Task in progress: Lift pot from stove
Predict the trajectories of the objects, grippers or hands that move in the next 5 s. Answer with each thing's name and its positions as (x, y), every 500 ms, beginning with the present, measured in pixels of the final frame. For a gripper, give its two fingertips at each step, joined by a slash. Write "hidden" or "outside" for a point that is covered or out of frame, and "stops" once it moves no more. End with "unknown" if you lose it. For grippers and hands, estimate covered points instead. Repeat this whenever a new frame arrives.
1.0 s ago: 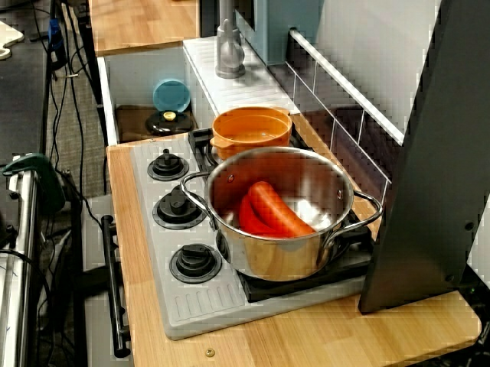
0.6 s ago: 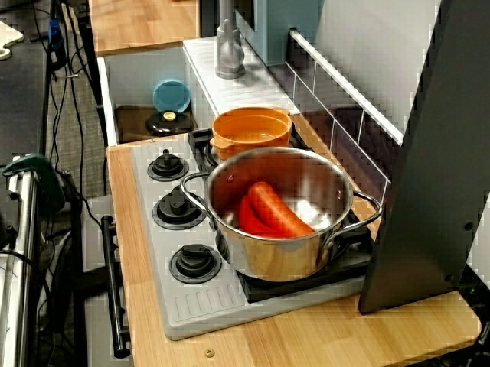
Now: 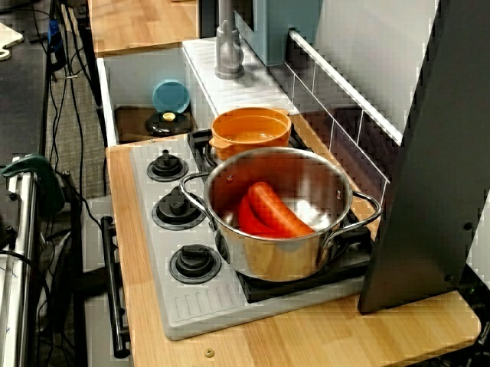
black robot gripper: outside outside outside (189, 24)/(230, 8) (195, 53)/(235, 35) (205, 88)/(244, 70) (207, 105)/(247, 87) (209, 116)/(249, 99) (212, 106)/(253, 89) (209, 111)/(249, 94) (206, 120)/(246, 104)

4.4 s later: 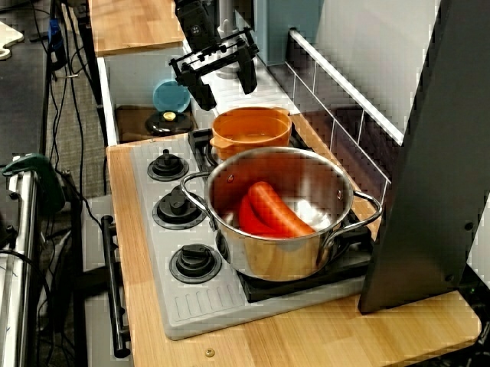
orange pot: (252, 136) (253, 137) (255, 137) (256, 138) (256, 138) (256, 138) (256, 132) (263, 126) (264, 107) (263, 72) (264, 56)
black robot gripper: (209, 109)/(250, 93) (207, 118)/(246, 102) (204, 128)/(243, 112) (204, 137)/(242, 121) (211, 141)/(249, 125) (211, 141)/(249, 125) (214, 138)/(236, 129) (222, 134)/(237, 126) (223, 118)/(235, 110) (222, 86)/(234, 78) (224, 70)/(235, 63)

